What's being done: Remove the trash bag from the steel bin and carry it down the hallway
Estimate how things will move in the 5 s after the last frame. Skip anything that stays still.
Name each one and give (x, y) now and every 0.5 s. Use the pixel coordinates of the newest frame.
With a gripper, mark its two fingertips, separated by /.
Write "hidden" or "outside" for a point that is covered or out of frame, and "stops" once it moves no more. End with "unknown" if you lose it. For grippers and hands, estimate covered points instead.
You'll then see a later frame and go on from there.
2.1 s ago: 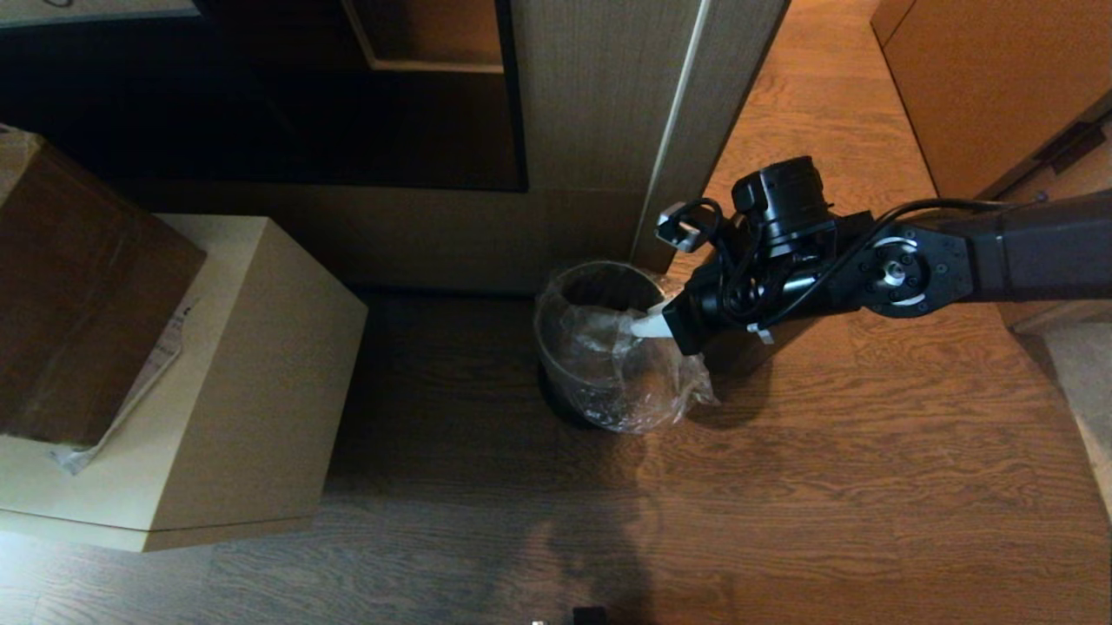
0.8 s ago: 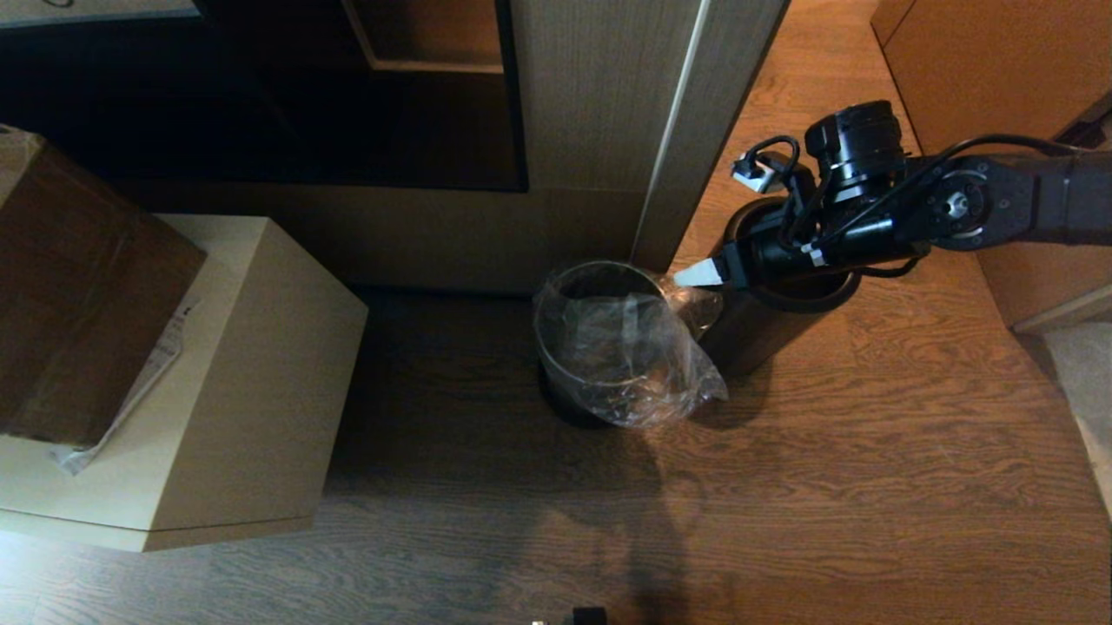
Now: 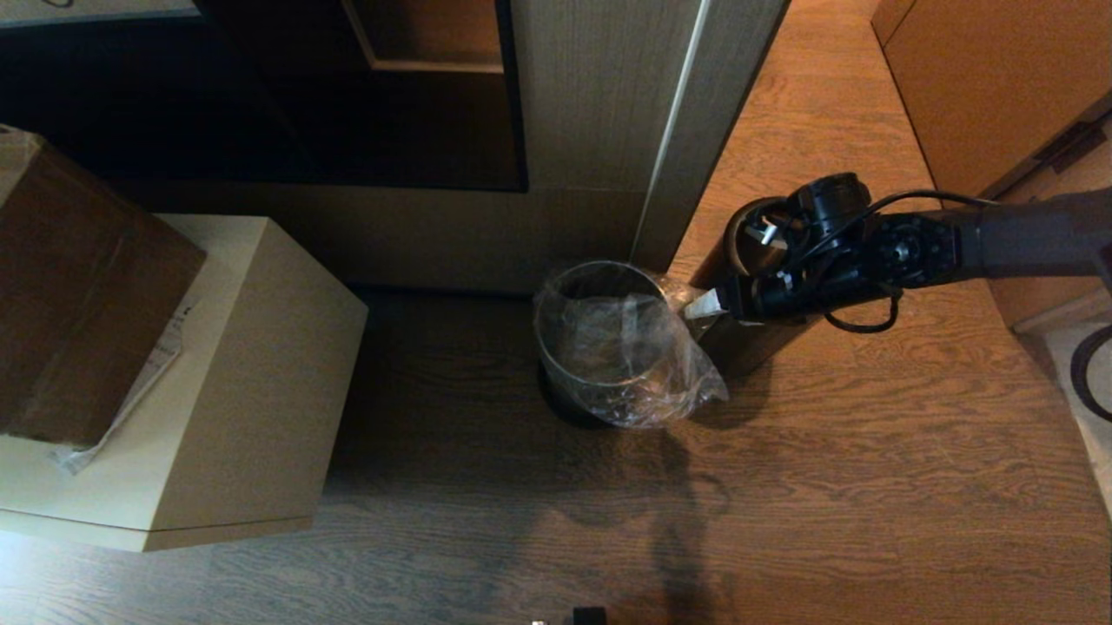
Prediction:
robot's right gripper: (688, 309)/(743, 314) (691, 307)/(746, 319) (682, 297)/(732, 312) (675, 298)/(725, 314) (669, 294)/(716, 311) (671, 284)/(718, 303) (670, 283)/(716, 303) (667, 283)/(712, 303) (684, 286)/(694, 290) (690, 278)/(691, 279) (682, 264)/(683, 264)

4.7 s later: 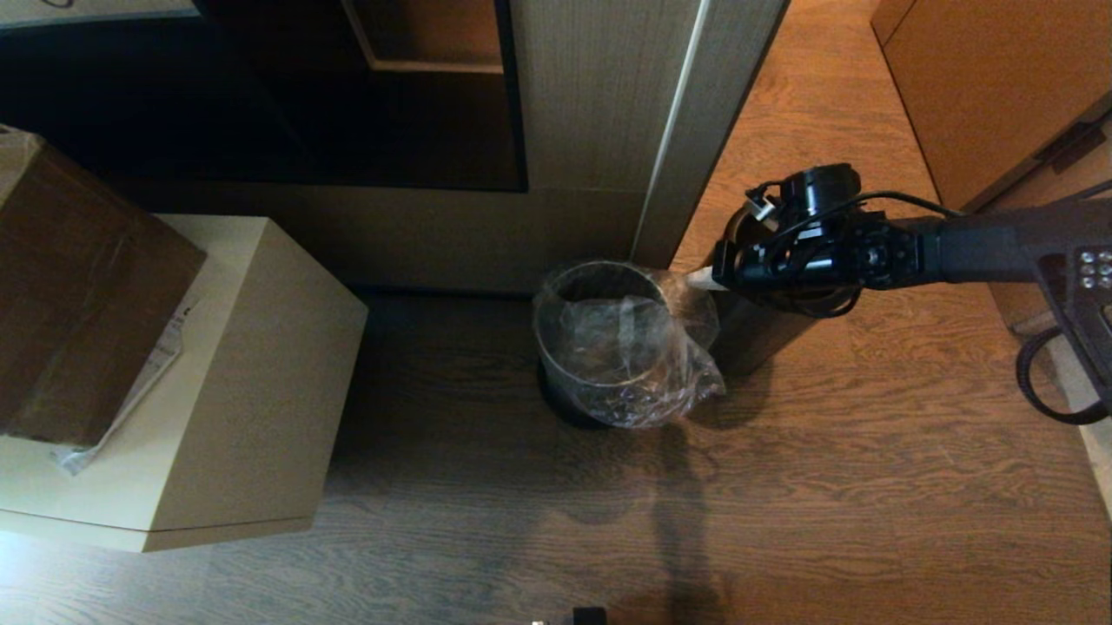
robot's right gripper: (690, 276)/(692, 276) (675, 255)/(676, 255) (678, 257)/(691, 262) (699, 277)/(735, 292) (690, 288)/(732, 308) (671, 281)/(713, 301) (665, 290)/(706, 311) (671, 284)/(697, 299) (684, 290)/(685, 291) (678, 280)/(679, 280) (645, 276)/(646, 276)

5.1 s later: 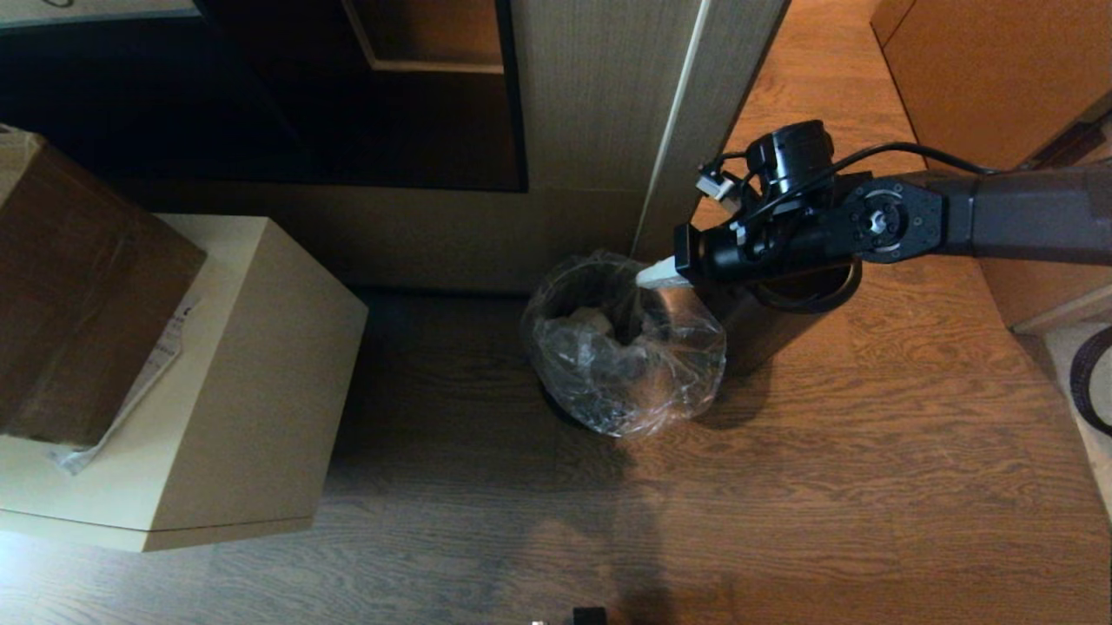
robot's right gripper: (638, 275)/(639, 275) (615, 307)/(616, 307) (620, 305)/(648, 302) (660, 296)/(699, 280) (675, 298)/(718, 276) (652, 351)/(684, 296) (662, 357)/(693, 299) (655, 369)/(685, 310) (618, 364)/(649, 309) (603, 378)/(633, 324) (603, 395)/(631, 341)

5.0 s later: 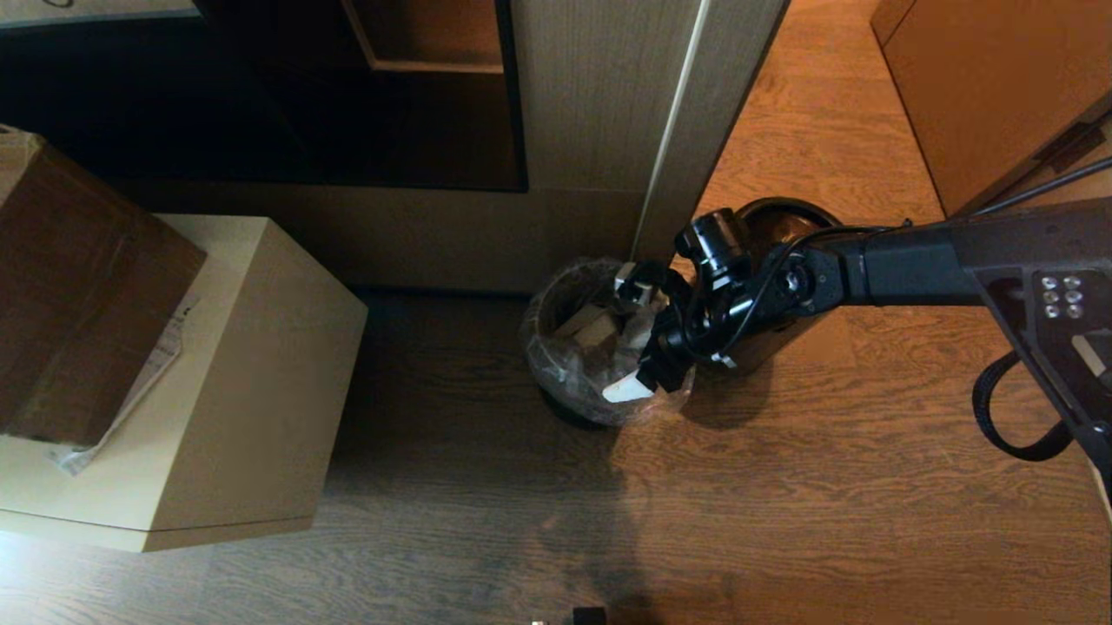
clear plastic trash bag: (608, 342) (610, 342) (606, 342) (606, 342) (606, 341) (608, 339) (612, 337) (618, 334) (625, 329) (634, 315) (646, 292)
robot's right gripper: (603, 395)/(631, 341) (605, 391)/(633, 338) (596, 401)/(623, 346) (585, 401)/(612, 347) (580, 400)/(607, 347) (580, 385)/(610, 339) (595, 365)/(600, 357) (613, 351)/(614, 350) (624, 321)/(625, 320) (624, 288)/(626, 287) (636, 248)/(637, 247)

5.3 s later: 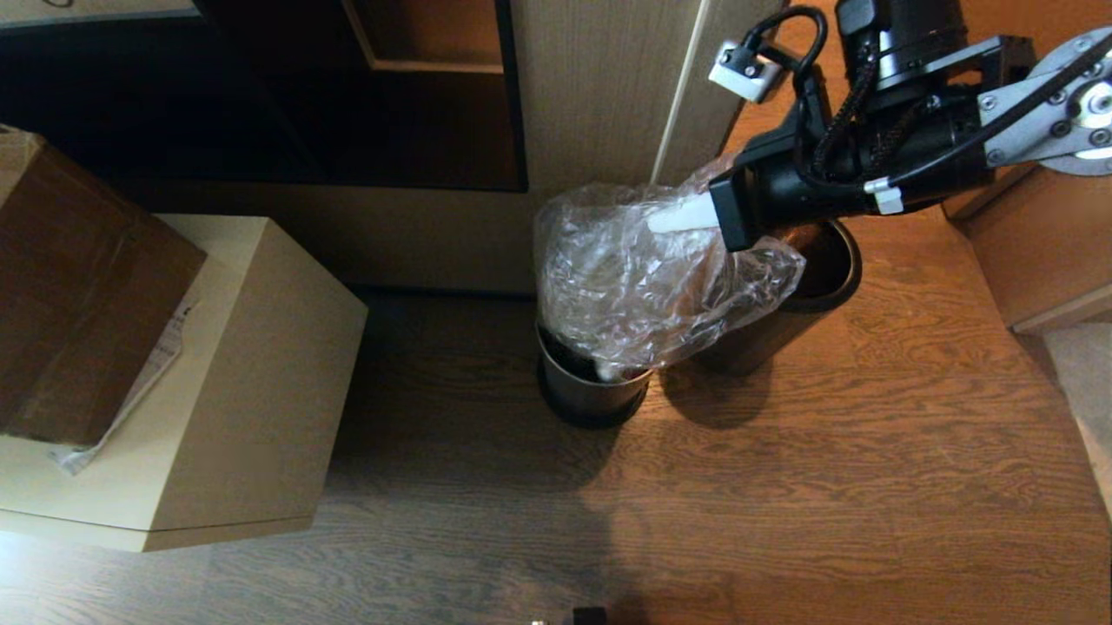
clear plastic trash bag: (657, 274) (693, 253) (729, 231) (783, 214) (847, 255) (919, 280) (935, 330) (959, 428) (970, 500) (980, 571) (984, 582)
robot's right gripper: (648, 215)/(649, 214) (679, 177)/(680, 176) (741, 148)/(743, 147) (805, 119)/(806, 119) (893, 199)/(895, 199) (983, 183)/(985, 183) (1025, 282)/(1027, 281) (1080, 386)/(1082, 385) (1099, 538)/(1101, 537) outside outside

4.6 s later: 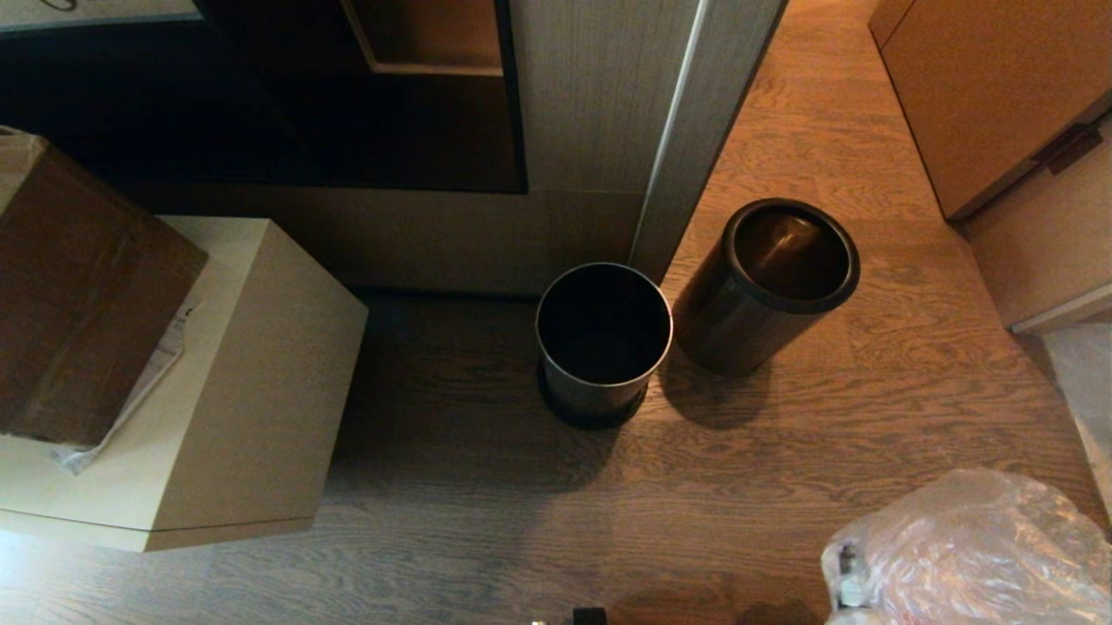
clear plastic trash bag: (982, 585) (985, 581) (988, 578) (987, 577) (974, 584) (981, 575) (974, 587) (986, 597) (987, 611) (998, 619) (1010, 623)

